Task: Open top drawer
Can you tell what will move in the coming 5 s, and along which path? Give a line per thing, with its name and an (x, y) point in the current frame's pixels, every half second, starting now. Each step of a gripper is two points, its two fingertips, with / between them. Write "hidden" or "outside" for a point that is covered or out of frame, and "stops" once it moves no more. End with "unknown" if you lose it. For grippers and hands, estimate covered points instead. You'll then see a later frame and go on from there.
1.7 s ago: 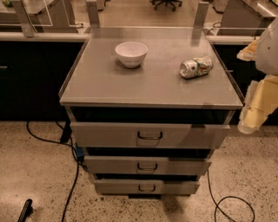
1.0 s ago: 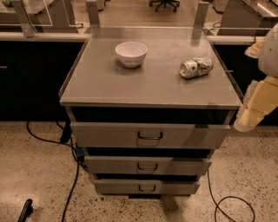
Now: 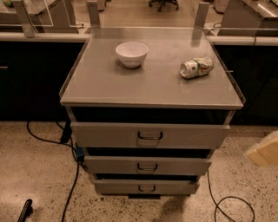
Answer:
robot gripper with yellow fingers: (246, 154)/(254, 153) (258, 132)/(263, 131) (234, 128)/(238, 126) (203, 134)/(207, 132) (196, 142)/(200, 140) (189, 150)/(194, 149) (188, 156)/(193, 154) (189, 159)/(194, 157) (190, 153)/(195, 152) (187, 140)/(192, 138) (184, 130)/(189, 129)

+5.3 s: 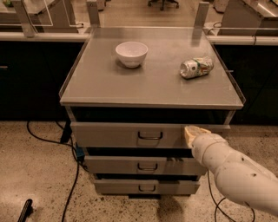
gray drawer with metal handle: (150, 133) (150, 133) (150, 133) (150, 133) (150, 133) (150, 133) (150, 134) (150, 135) (150, 136) (150, 137) (149, 139)
robot gripper with yellow fingers: (185, 127)/(191, 127) (185, 116)/(189, 115) (182, 114)/(186, 113) (182, 115)/(186, 114) (182, 116)/(187, 115) (182, 118)/(186, 117) (179, 120)/(182, 119) (179, 121)/(182, 119) (180, 122)/(184, 121) (183, 124)/(187, 123) (188, 127)/(191, 126)

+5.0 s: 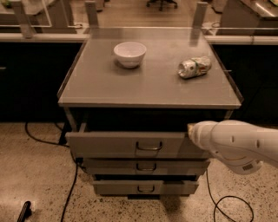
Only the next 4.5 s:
gray drawer with metal handle: (149, 139) (150, 141) (151, 144) (151, 146) (151, 149) (151, 152) (151, 156) stops
robot gripper with yellow fingers: (188, 127)/(191, 126) (195, 132)/(199, 131) (197, 135)/(201, 134) (197, 137)/(201, 136) (200, 142)/(204, 140) (204, 147)/(208, 146) (205, 151)/(210, 150) (205, 145)/(209, 145) (205, 142)/(210, 141) (205, 140)/(210, 139)

